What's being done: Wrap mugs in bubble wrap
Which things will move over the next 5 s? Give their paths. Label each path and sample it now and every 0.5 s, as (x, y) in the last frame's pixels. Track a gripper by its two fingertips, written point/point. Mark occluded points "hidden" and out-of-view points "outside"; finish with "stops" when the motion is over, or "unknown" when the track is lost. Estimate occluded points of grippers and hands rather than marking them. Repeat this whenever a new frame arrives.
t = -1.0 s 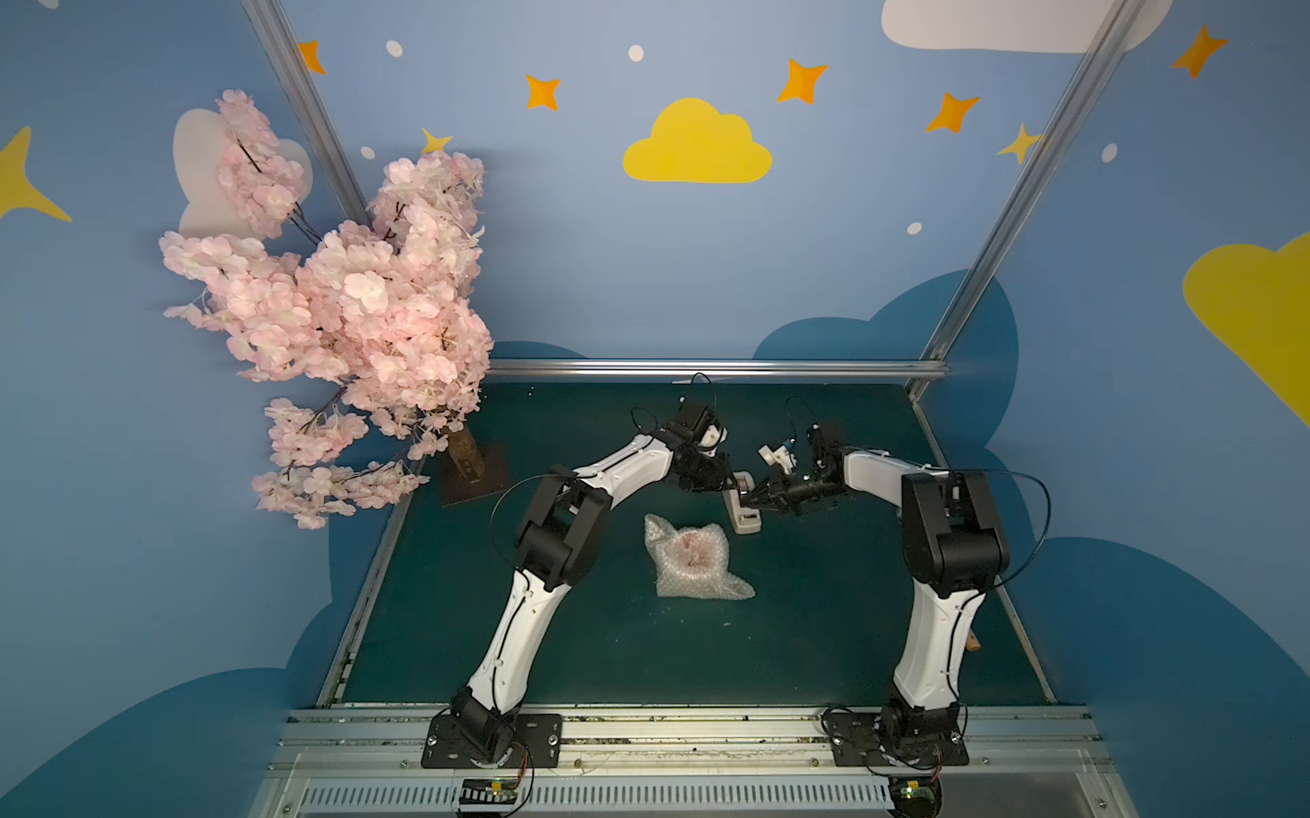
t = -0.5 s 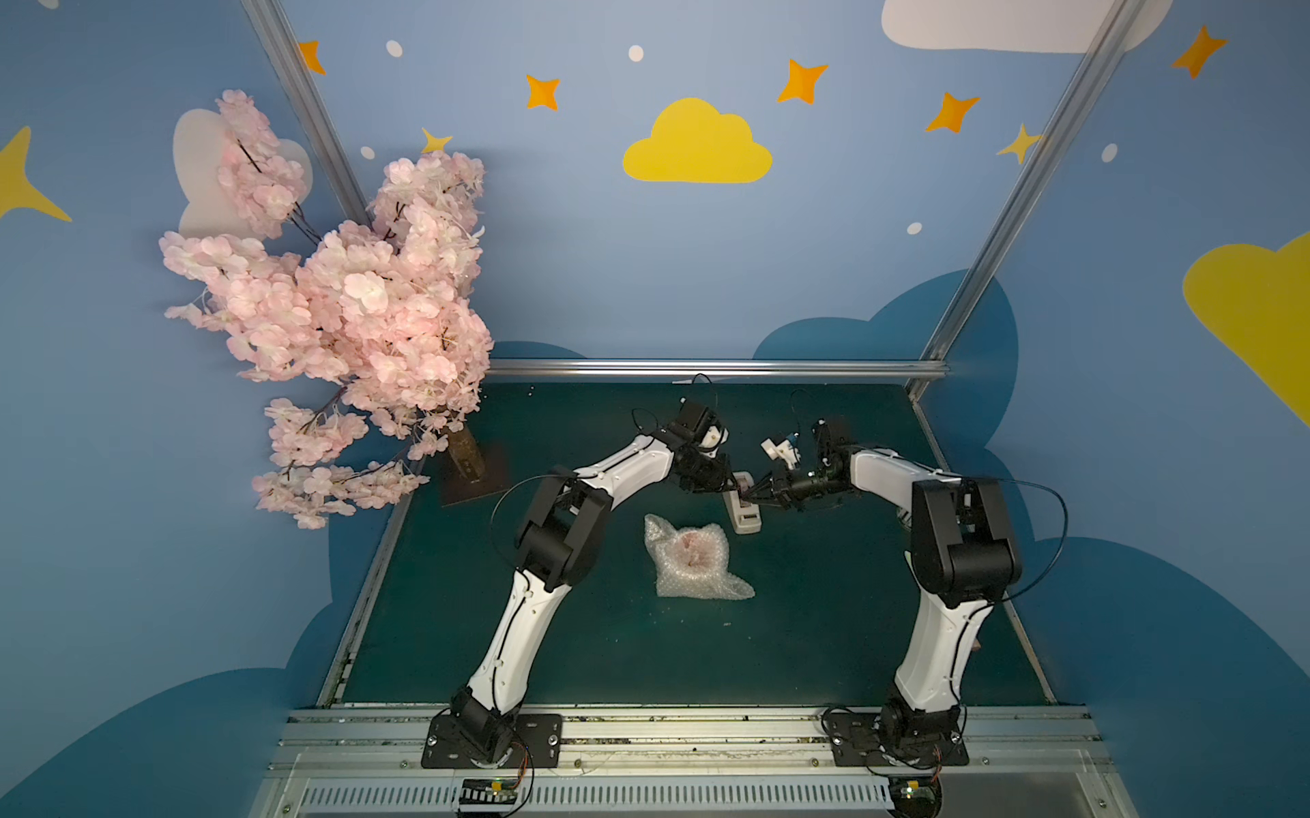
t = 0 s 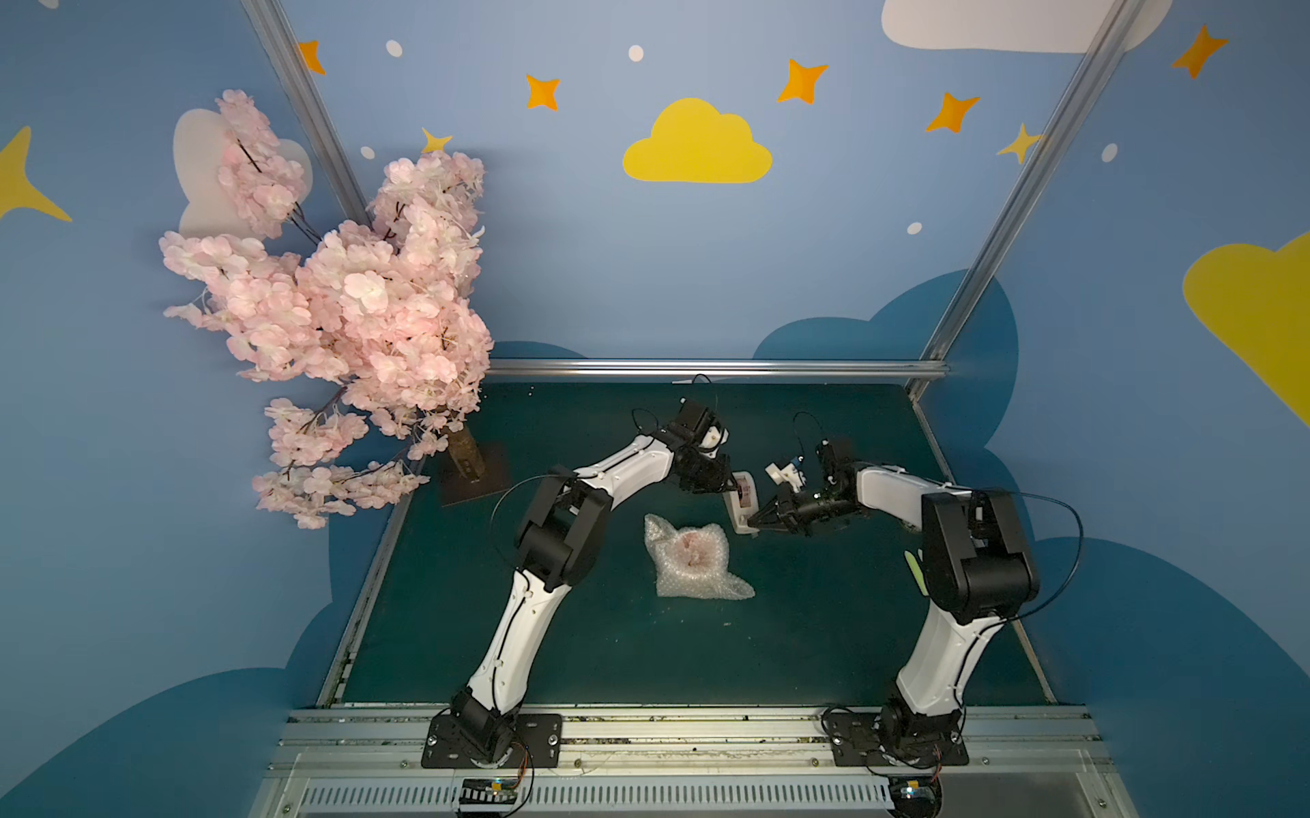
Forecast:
clear tape strip: (747, 515) (750, 527) (760, 534) (760, 524) (718, 537) (702, 542) stops
robot's left gripper: (727, 487)/(736, 486) (726, 487)/(735, 486) (726, 487)/(735, 486) (703, 478)/(726, 477) (675, 468)/(702, 468) (669, 506)/(695, 513) (678, 512)/(702, 527) stops
robot's right gripper: (748, 524)/(748, 524) (751, 544)/(751, 544) (764, 548)/(764, 548) (768, 526)/(768, 526) (718, 545)/(718, 545) (704, 546)/(704, 546) (704, 547)/(704, 547) (701, 548)/(702, 548) (703, 551)/(718, 560) (705, 537)/(706, 537) (695, 547)/(695, 547)

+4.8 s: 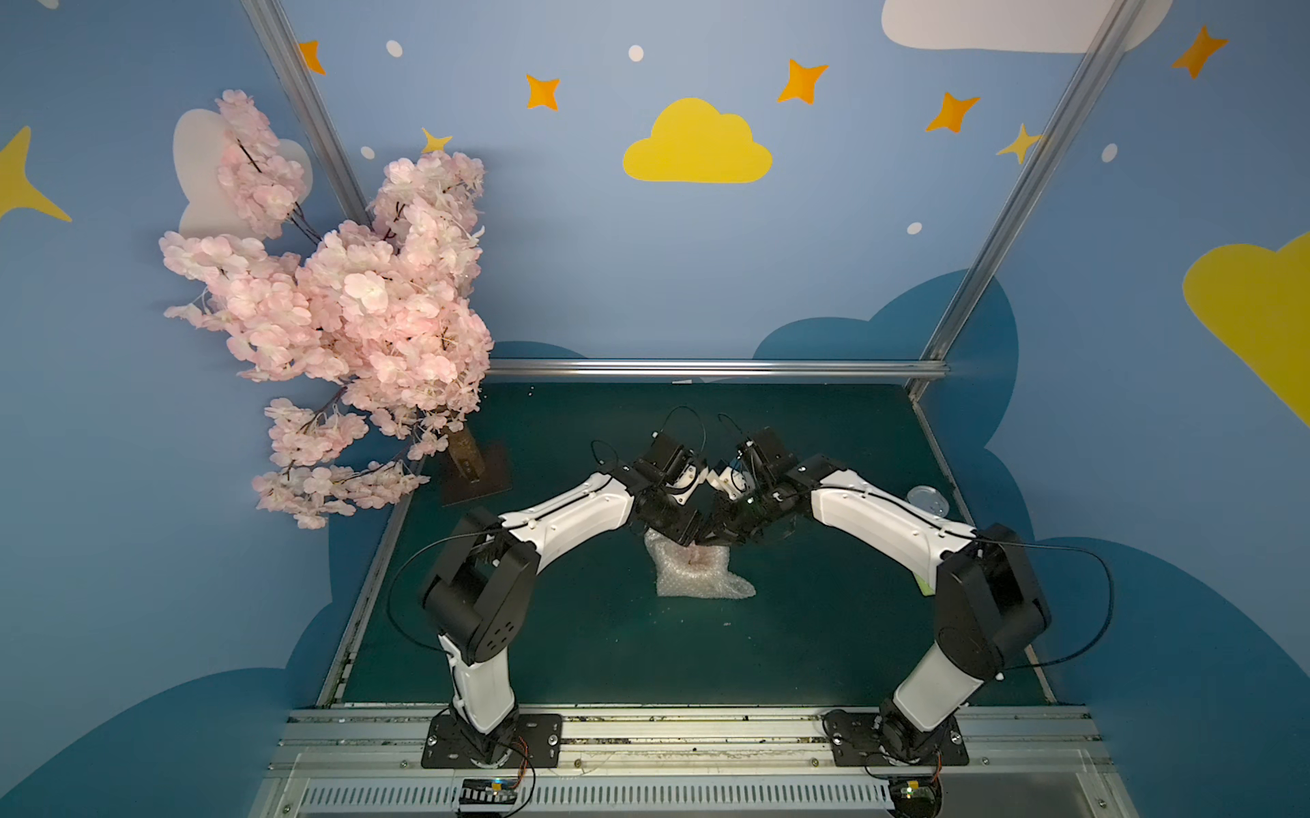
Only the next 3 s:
robot's left gripper: (676, 517)/(701, 531) (677, 517)/(702, 532) (674, 513)/(701, 530) (662, 476)/(697, 495) (580, 488)/(627, 495) (498, 521)/(549, 518) (496, 505)/(544, 501)
robot's right gripper: (696, 541)/(696, 541) (699, 556)/(699, 556) (702, 553)/(705, 554) (708, 547)/(713, 549) (745, 513)/(773, 520) (815, 510)/(853, 515) (835, 503)/(873, 503)

